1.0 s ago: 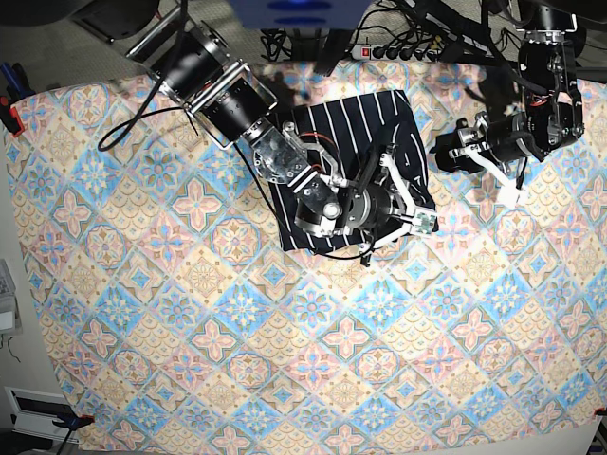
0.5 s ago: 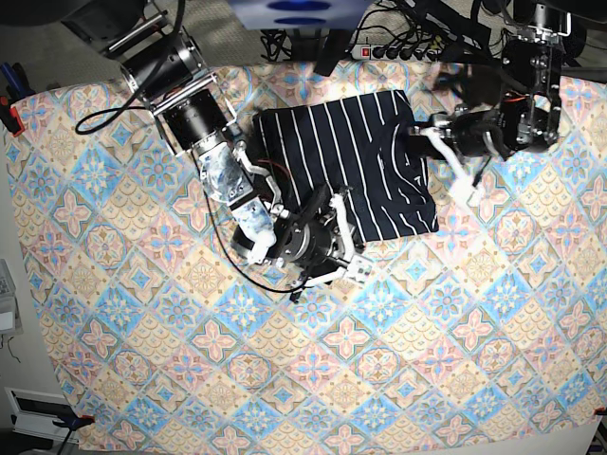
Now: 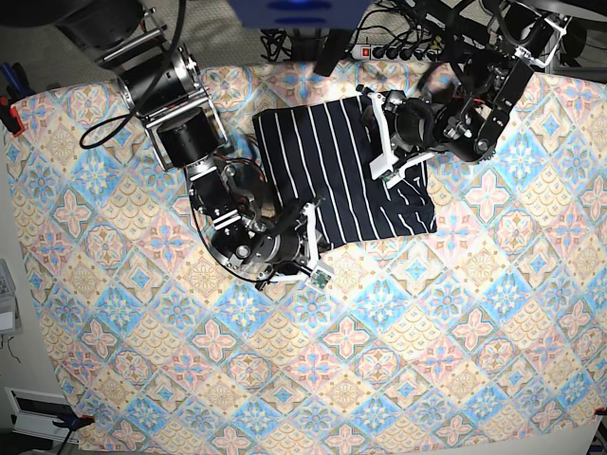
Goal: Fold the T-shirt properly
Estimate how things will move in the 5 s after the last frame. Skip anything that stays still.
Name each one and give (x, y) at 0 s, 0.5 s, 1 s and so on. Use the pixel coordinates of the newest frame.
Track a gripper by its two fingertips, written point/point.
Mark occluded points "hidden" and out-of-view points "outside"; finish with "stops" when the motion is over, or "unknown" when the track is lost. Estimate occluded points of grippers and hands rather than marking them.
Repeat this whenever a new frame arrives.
navy T-shirt with white stripes: (346, 171) (330, 166) (322, 178) (334, 195) (336, 195) (336, 195) (336, 195) (336, 195) (268, 221) (212, 238) (188, 238)
robot's left gripper: (371, 111)/(371, 111) (402, 118)/(402, 118) (396, 154)/(396, 154) (410, 217)/(410, 217) (475, 232)/(474, 232) (512, 185)/(512, 185) (507, 177)/(507, 177) (522, 169)/(521, 169) stops
robot's right gripper: (312, 239)/(306, 247) (282, 222)/(276, 230) (222, 198)/(217, 207) (220, 203)/(214, 213) (266, 195)/(260, 205) (362, 191)/(356, 202) (408, 183)/(407, 186) (377, 179)/(376, 181) (304, 228)/(303, 229) (230, 244)/(229, 245) (237, 235)/(236, 237)

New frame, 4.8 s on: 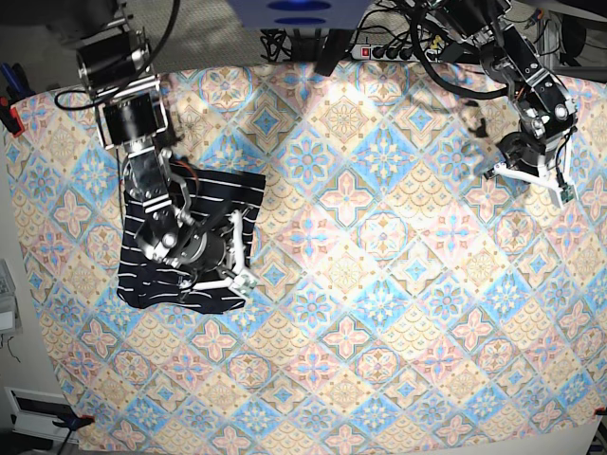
navy T-shirt with white stripes: (189, 239) (188, 237) (176, 240) (164, 243) (158, 243) stops
robot's left gripper: (521, 172)/(521, 172) (518, 175)/(518, 175) (513, 173)/(513, 173) (512, 173)/(512, 173) (523, 162)/(523, 162) (538, 130)/(538, 130) (542, 66)/(542, 66) (483, 20)/(483, 20) outside outside (409, 9)/(408, 9)
robot's right gripper: (230, 260)/(229, 262) (249, 197)/(248, 198) (230, 189)/(229, 191) (198, 198)/(197, 199) (196, 174)/(195, 176) (146, 124)/(144, 125) (123, 53)/(123, 53) outside outside outside outside

